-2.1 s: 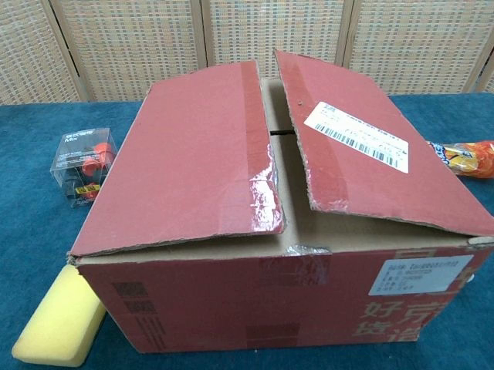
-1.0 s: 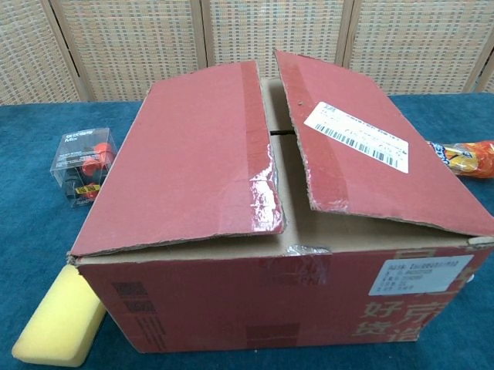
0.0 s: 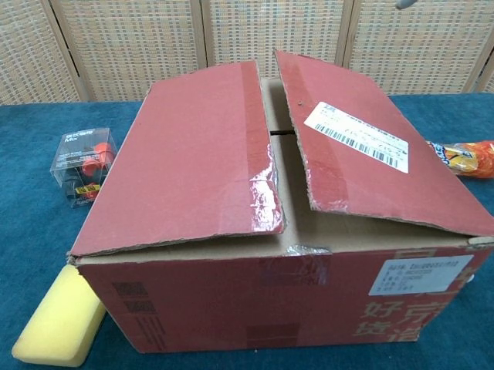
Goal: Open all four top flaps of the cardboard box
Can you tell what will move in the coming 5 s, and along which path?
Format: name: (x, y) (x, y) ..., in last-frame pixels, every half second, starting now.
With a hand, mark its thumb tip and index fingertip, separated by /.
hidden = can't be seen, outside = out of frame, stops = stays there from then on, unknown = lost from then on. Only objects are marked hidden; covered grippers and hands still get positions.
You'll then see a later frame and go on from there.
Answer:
right robot hand: (482, 0)/(398, 6) (373, 8)/(286, 45) (313, 30)/(243, 84) (319, 56)/(261, 104) (328, 62)/(280, 113) (342, 44)/(298, 101) (366, 15)/(321, 68) (405, 0)/(355, 24) (440, 0)/(384, 0) outside outside

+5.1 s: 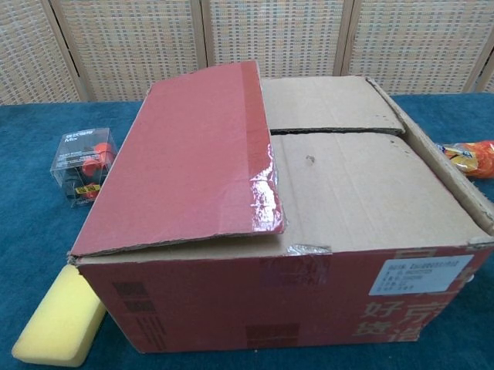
left robot hand: outside outside (43, 5)/(139, 0) (115, 17)/(200, 37) (211, 42)/(277, 85) (255, 72)/(303, 121) (241, 79)/(279, 132) (215, 37)/(259, 93) (165, 0)/(227, 49) (91, 0)/(169, 29) (22, 0)/(75, 15)

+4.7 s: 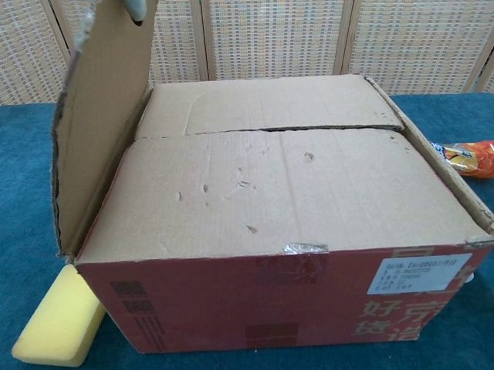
left robot hand: (54, 0)/(138, 19) (0, 0)/(32, 12) (1, 36)/(51, 29) (45, 69)/(100, 33) (140, 96)/(181, 34) (195, 119)/(225, 51) (210, 131)/(233, 66) (209, 129)/(232, 64) (205, 134)/(228, 68) (206, 128)/(228, 60) (204, 93)/(222, 17)

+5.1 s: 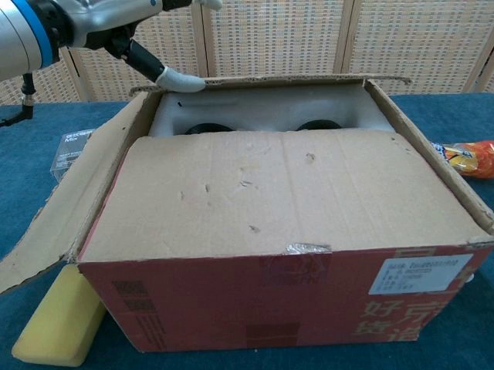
left robot hand: (203, 84)/(220, 7) (196, 30)/(214, 0) (189, 6)/(208, 0) (166, 14)/(189, 0) (163, 24)/(184, 0) (157, 21)/(172, 22) (151, 60)/(166, 83) (160, 100)/(175, 123) (168, 121)/(183, 139) (161, 73)/(186, 107) (132, 18)/(176, 53)

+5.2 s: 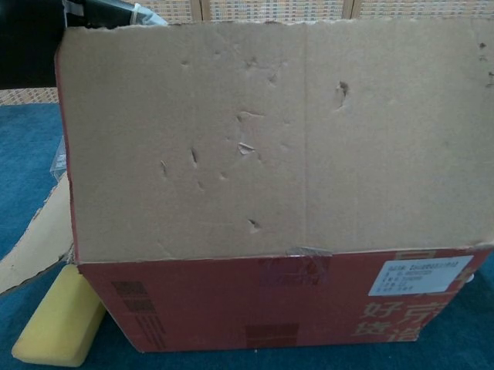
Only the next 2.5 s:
left robot hand: (120, 0)/(171, 32) (41, 18)/(132, 58) (14, 56)/(48, 113) (5, 32)/(39, 97) outside outside

